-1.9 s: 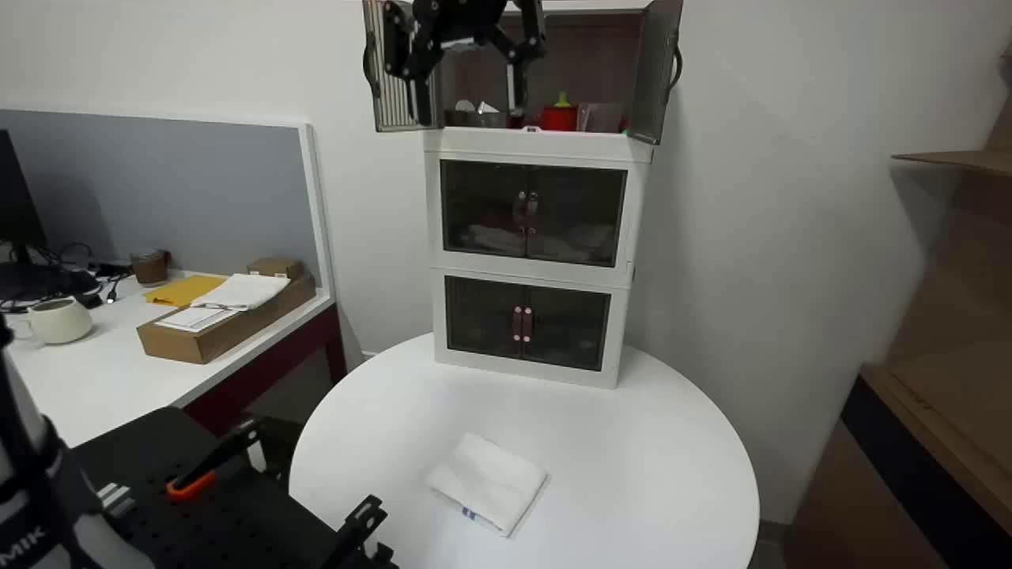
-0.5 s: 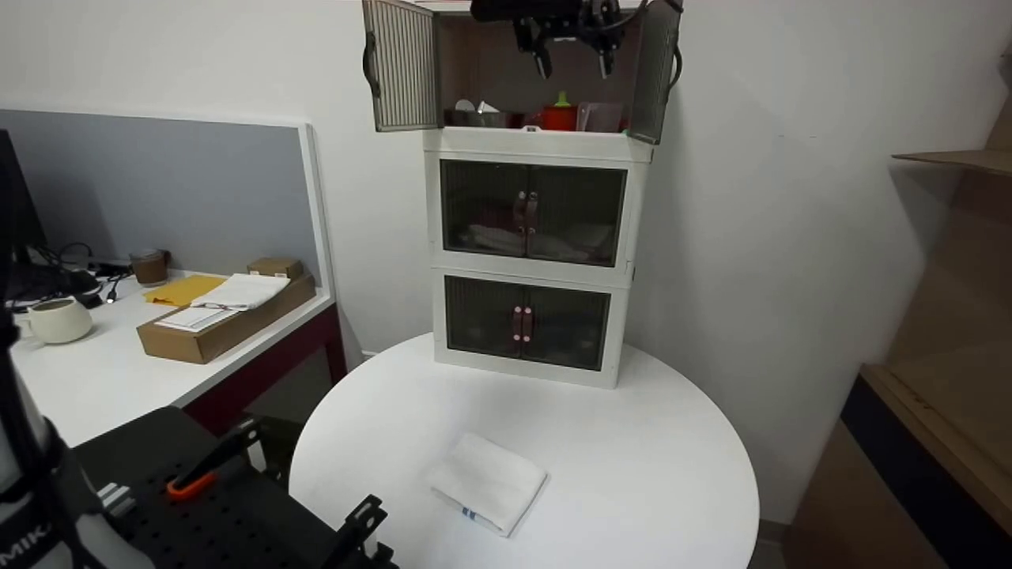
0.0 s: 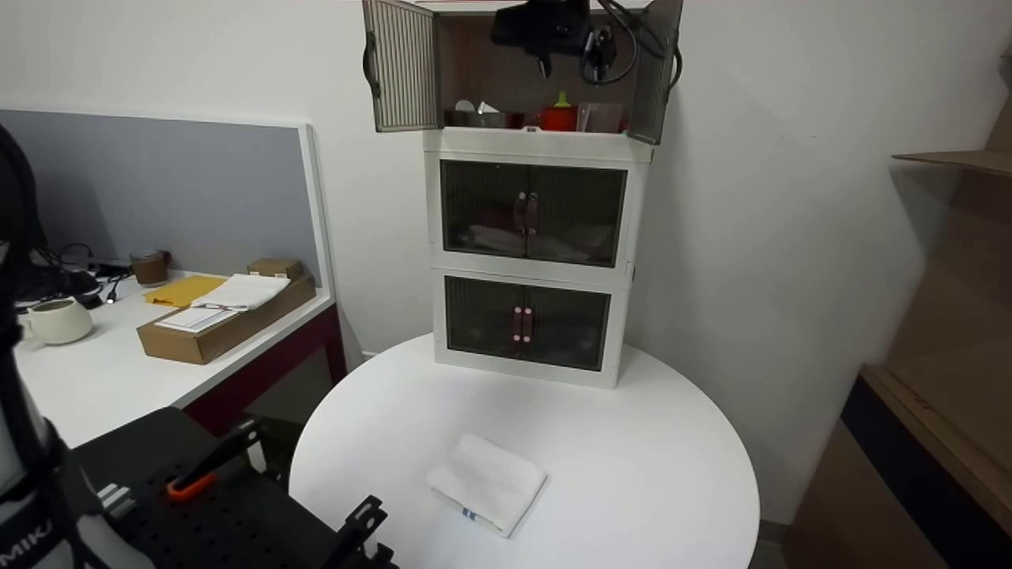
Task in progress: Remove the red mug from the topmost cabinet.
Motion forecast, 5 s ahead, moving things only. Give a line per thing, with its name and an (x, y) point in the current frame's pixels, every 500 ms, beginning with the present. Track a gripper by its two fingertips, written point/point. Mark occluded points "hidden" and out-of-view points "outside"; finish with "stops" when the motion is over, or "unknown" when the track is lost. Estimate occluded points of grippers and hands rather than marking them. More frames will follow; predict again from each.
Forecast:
gripper: (598, 83)/(551, 76) (601, 105)/(559, 95) (602, 115)/(562, 104) (579, 111)/(540, 100) (558, 118)/(520, 107) (557, 118)/(520, 107) (556, 118)/(524, 108) (551, 114)/(533, 108) (545, 109)/(544, 109) (546, 91)/(545, 91) (564, 73)/(555, 69)

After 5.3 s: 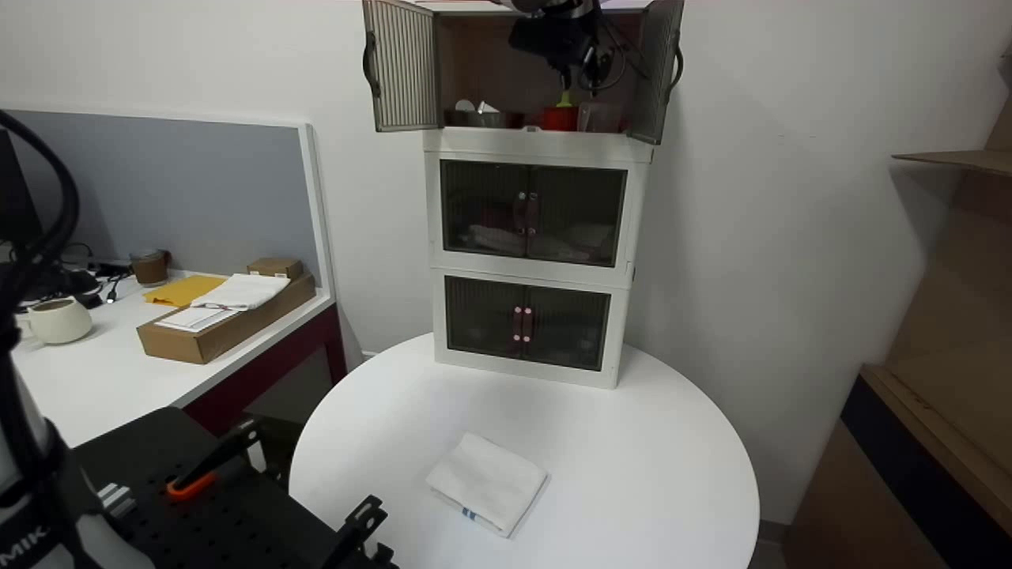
gripper: (594, 96)/(570, 89) (594, 123)/(558, 110) (587, 119)/(556, 102) (583, 125)/(556, 108) (572, 123)/(556, 113) (569, 124)/(564, 122) (577, 101)/(558, 84) (585, 104)/(562, 79) (579, 127)/(558, 103) (578, 136)/(559, 114) (573, 127)/(565, 118)

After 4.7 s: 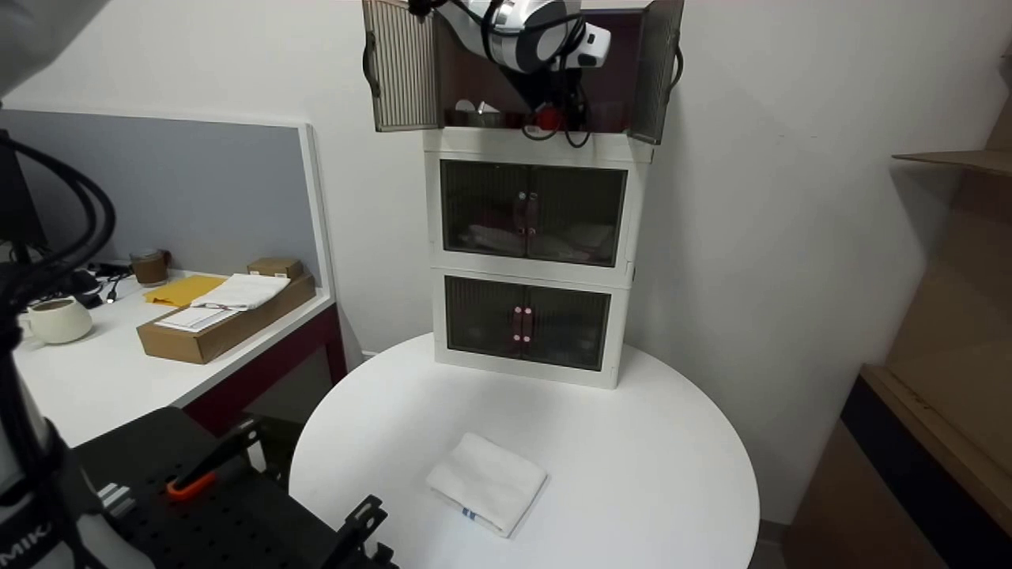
red mug: (555, 122) (552, 119) (549, 116) (552, 106) (556, 95) (568, 92) (573, 172) (575, 300) (619, 379) (661, 442) (636, 469)
green toy: hidden hidden (552, 101) (555, 87) (559, 71) (568, 62) (573, 142) (575, 272) (618, 354) (659, 419) (632, 447)
gripper: (575, 133)/(562, 117) (570, 123)/(568, 121) (569, 119)/(568, 117) (594, 96)/(592, 94) (598, 79)/(595, 78) (599, 92)/(595, 91) (608, 163)/(604, 162) (599, 305)/(596, 304) (658, 380)/(655, 379) (693, 439)/(689, 437) (665, 466)/(661, 464)

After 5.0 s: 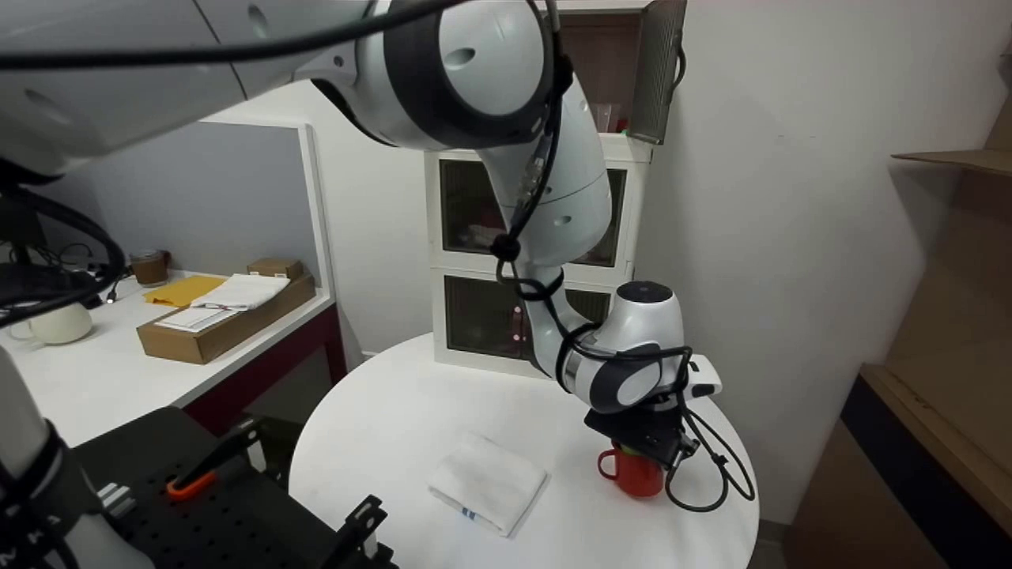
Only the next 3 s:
gripper: (665, 466)/(661, 464) (669, 463)/(650, 453) (680, 431)/(636, 409) (690, 344)/(637, 321) (636, 230)/(582, 218) (554, 134)/(498, 131) (503, 87)/(439, 84)

